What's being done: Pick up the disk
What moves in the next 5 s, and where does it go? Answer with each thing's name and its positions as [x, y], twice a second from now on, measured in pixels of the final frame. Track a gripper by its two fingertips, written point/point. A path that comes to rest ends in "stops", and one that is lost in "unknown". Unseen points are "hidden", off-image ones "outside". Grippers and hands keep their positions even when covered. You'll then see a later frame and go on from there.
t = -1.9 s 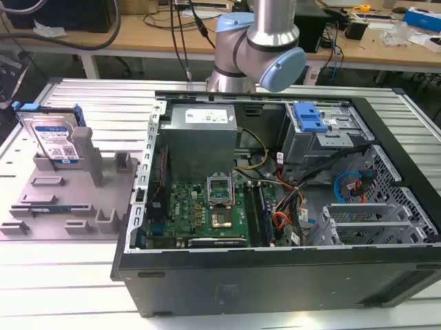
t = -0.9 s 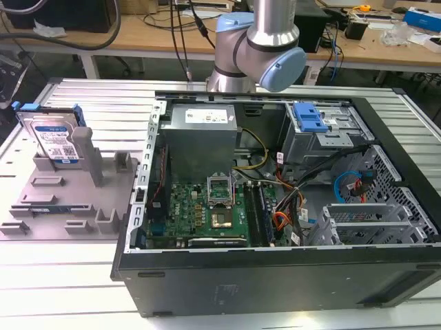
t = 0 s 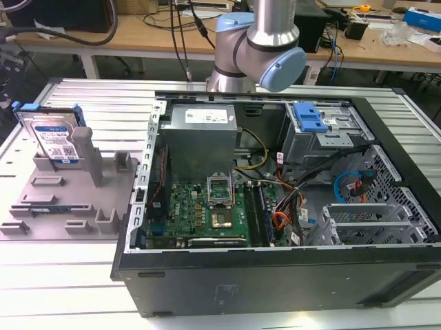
gripper: outside outside [1, 116]/[13, 113] [2, 118]/[18, 115] [3, 120]/[23, 115] [5, 121]/[23, 115] [7, 122]/[23, 115] [9, 122]/[23, 115] [11, 122]/[22, 114] stops

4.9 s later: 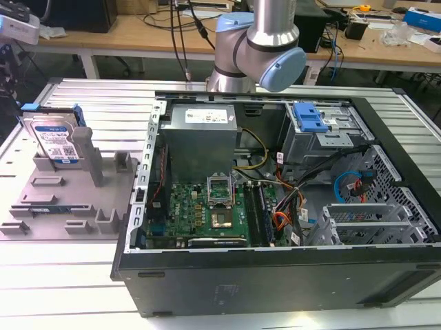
gripper: [14, 121]/[21, 111] [14, 120]/[22, 108] [14, 116]/[23, 104] [14, 112]/[25, 98] [13, 109]/[28, 93] [12, 109]/[27, 92] [16, 112]/[30, 96] [19, 116]/[33, 100] [21, 118]/[35, 103] [22, 118]/[36, 103] [25, 121]/[38, 106]

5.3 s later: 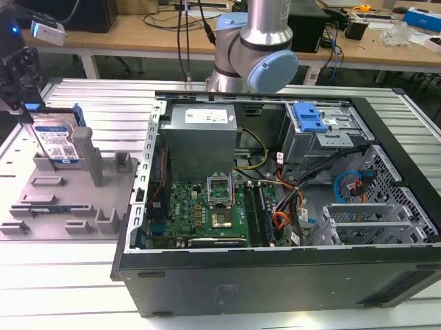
gripper: [26, 123]/[40, 108] [28, 125]/[41, 110] [28, 126]/[42, 111] [29, 128]/[42, 113] [30, 129]/[43, 114] [30, 130]/[43, 115] [31, 130]/[43, 117] stops

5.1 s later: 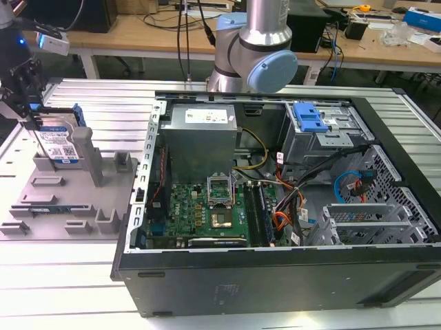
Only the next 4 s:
hard disk in blue caddy: [55, 136] [55, 135] [54, 135] [54, 134] [54, 133] [50, 122] [44, 110] [38, 95] [30, 73]
gripper: [33, 130]/[41, 119] [33, 129]/[41, 118] [33, 128]/[41, 118] [33, 127]/[40, 117] [32, 126]/[40, 116] [25, 114]/[33, 104] [17, 100]/[25, 89] [9, 81]/[17, 70] [2, 55]/[6, 45]

